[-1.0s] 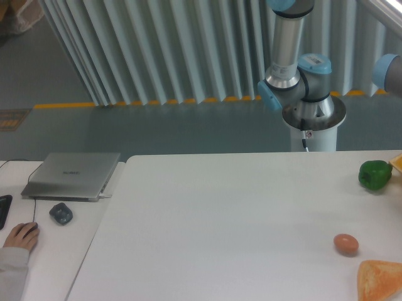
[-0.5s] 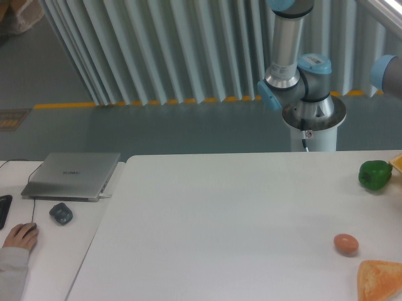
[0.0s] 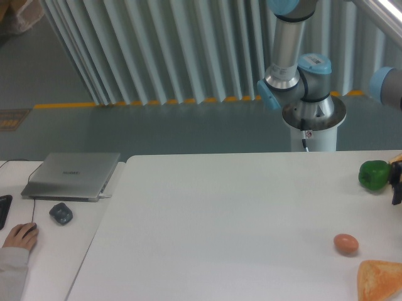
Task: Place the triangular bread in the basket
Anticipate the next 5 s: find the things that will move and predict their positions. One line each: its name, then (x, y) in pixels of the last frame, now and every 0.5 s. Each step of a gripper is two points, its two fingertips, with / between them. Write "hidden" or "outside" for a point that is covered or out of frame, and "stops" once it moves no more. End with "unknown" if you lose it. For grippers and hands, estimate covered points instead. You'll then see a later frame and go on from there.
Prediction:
triangular bread: (379, 280) (379, 280) (379, 280) (378, 281) (382, 274) (398, 247) hidden hidden hidden hidden hidden
gripper: outside/(400, 205) outside/(370, 243) outside/(373, 250) (400, 289)/(370, 262) (384, 279)/(384, 279) outside outside outside outside outside outside

